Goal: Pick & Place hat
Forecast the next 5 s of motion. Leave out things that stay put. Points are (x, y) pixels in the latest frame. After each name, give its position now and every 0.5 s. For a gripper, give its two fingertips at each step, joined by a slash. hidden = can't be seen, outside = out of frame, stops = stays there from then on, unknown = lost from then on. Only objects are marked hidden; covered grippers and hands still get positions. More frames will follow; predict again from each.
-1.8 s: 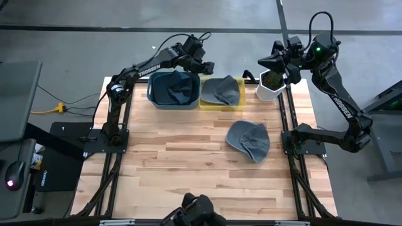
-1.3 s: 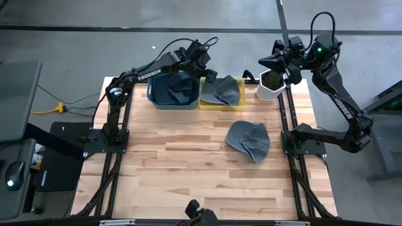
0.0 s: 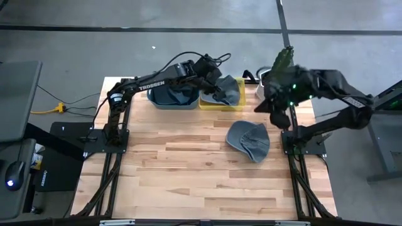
robot's left gripper: (221, 92)/(226, 96) (207, 105)/(211, 110) (203, 126)/(205, 132) (207, 134)/(208, 141) stops
robot's right gripper: (254, 111)/(254, 111) (253, 141)/(253, 141) (248, 157)/(249, 156) (245, 162)/(248, 156) (246, 153)/(249, 145) (244, 153)/(248, 146) (245, 159)/(248, 151) (243, 156)/(245, 148) stops

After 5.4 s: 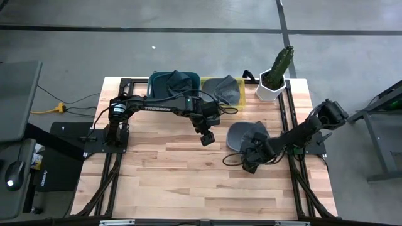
grey-blue baseball cap: (248, 139) (247, 139) (245, 137) (242, 130) (239, 118) (238, 108) (237, 101) (234, 98) (232, 96) stops
robot's left gripper: (208, 135)/(211, 142) (208, 135)/(211, 142) (208, 134)/(211, 140) (208, 132)/(211, 138) (204, 122)/(207, 128) (190, 110)/(192, 116) (161, 91)/(163, 99) (116, 80)/(119, 88) (145, 100)/(144, 107) (158, 105)/(158, 111) (160, 110)/(161, 116)
robot's right gripper: (246, 156)/(250, 147) (247, 154)/(249, 149) (247, 153)/(248, 152) (250, 142)/(250, 142) (249, 131)/(249, 130) (248, 123)/(249, 122) (249, 116)/(249, 116) (245, 113)/(245, 112) stops

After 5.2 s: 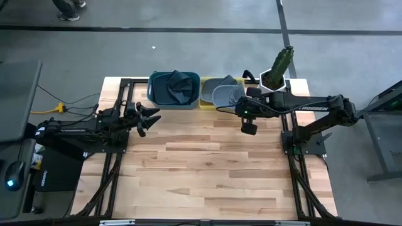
grey-blue baseball cap: (231, 97) (230, 97) (228, 92) (225, 87) (222, 84) (219, 81) (218, 85) (218, 87) stops
robot's left gripper: (160, 110)/(161, 116) (160, 112)/(160, 119) (160, 113)/(161, 119) (156, 110)/(156, 117) (151, 107)/(151, 115) (152, 108)/(153, 116) (156, 112)/(157, 120) (158, 116)/(160, 124) stops
robot's right gripper: (242, 111)/(242, 111) (242, 112)/(242, 111) (239, 111)/(239, 110) (235, 98)/(235, 97) (229, 87)/(229, 86) (226, 92)/(227, 91) (226, 97)/(226, 96) (225, 99)/(225, 96) (227, 102)/(228, 96) (227, 99)/(227, 95) (226, 105)/(226, 104)

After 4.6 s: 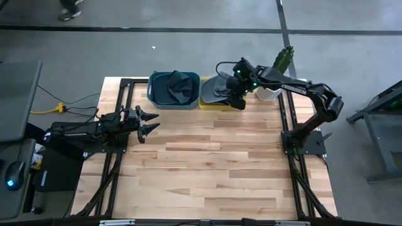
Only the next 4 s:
robot's right gripper: (226, 99)/(227, 95) (227, 107)/(227, 107) (228, 127)/(228, 127) (242, 133)/(242, 133) (252, 127)/(252, 127) (252, 128)/(252, 128) (251, 137)/(251, 137) (250, 138)/(250, 138) (255, 113)/(255, 113)

